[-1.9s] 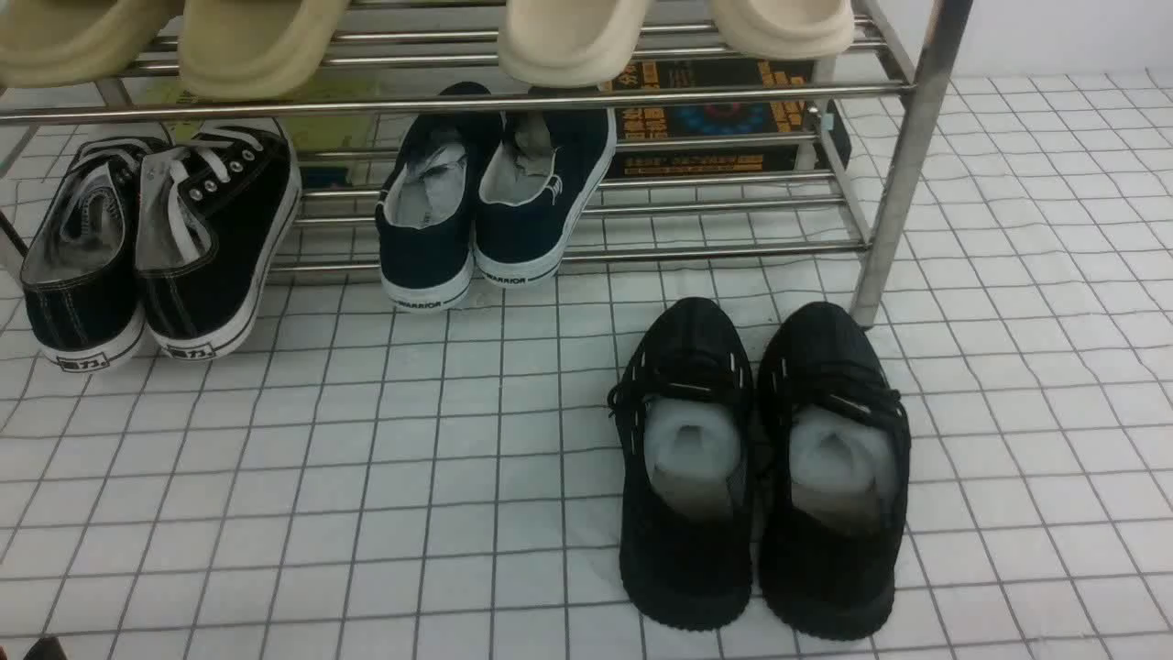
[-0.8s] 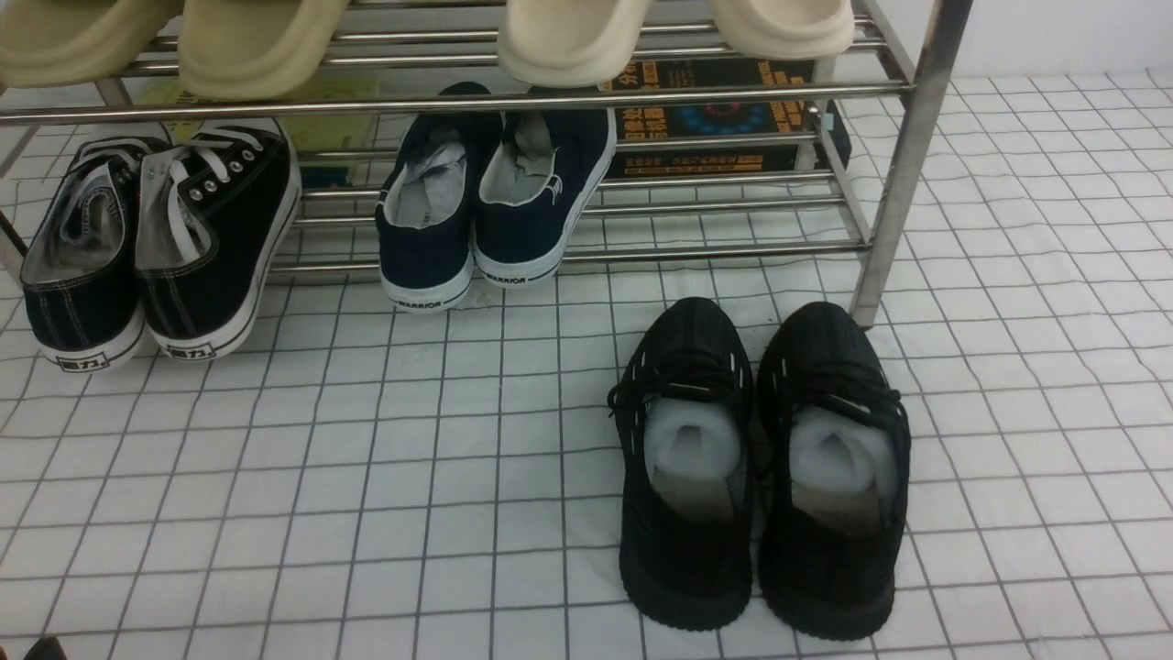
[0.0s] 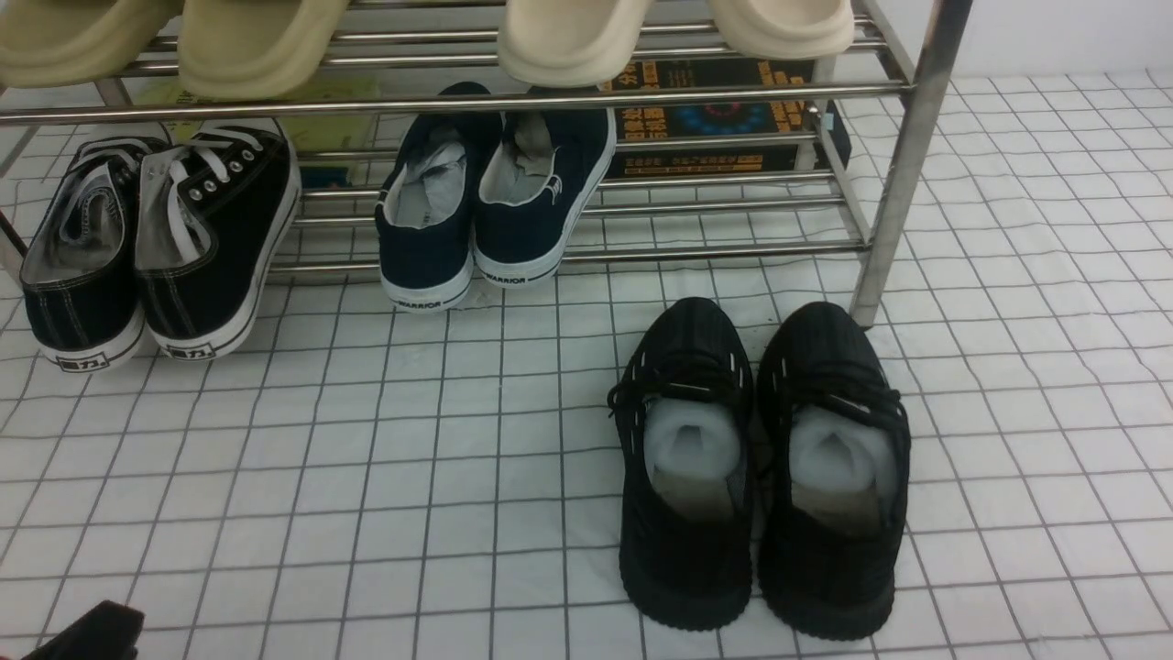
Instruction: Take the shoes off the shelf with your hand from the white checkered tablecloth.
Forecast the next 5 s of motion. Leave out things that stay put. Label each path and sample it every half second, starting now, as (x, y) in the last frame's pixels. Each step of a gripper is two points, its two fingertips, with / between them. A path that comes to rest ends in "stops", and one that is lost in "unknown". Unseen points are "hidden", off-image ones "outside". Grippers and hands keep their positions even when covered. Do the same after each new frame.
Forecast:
black canvas sneaker with white laces: (93, 251) (93, 251) (93, 251) (94, 252) (95, 254) (86, 259) (67, 341) (57, 495) (50, 513) (43, 530) (38, 541)
black canvas sneaker with white laces: (216, 236) (216, 236) (216, 236) (216, 236) (216, 236) (216, 242) (221, 259) (234, 279) stops
robot's left gripper: outside/(118, 633) outside (41, 407)/(68, 393) outside/(14, 288) outside/(64, 264) (30, 311)/(48, 302) outside outside outside outside outside

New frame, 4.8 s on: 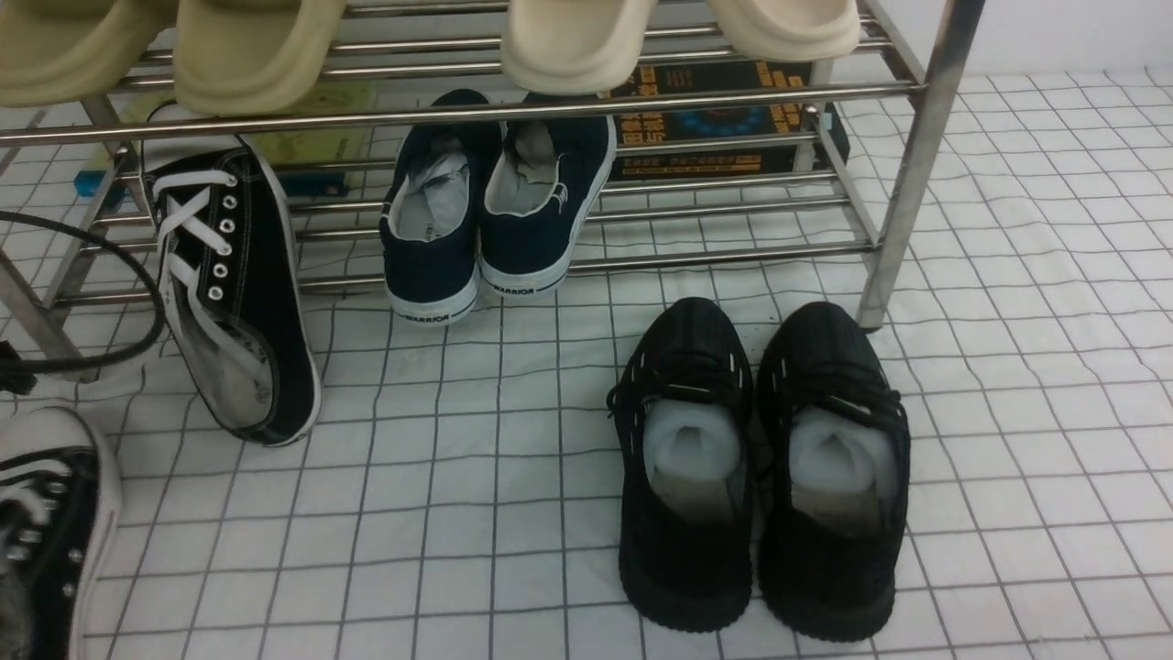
black canvas sneaker with white laces: (233, 284) (233, 284) (233, 284) (233, 284) (233, 284) (233, 285) (219, 296) (171, 377) (155, 502) (176, 523) (185, 528)
robot's left gripper: outside (78, 371)/(135, 342) (156, 367)/(202, 342) (162, 372)/(209, 347) (217, 362)/(263, 343) (154, 379)/(206, 364) (193, 364)/(207, 359) (90, 379)/(93, 378) (83, 542)/(86, 541) (86, 550)/(120, 538) outside

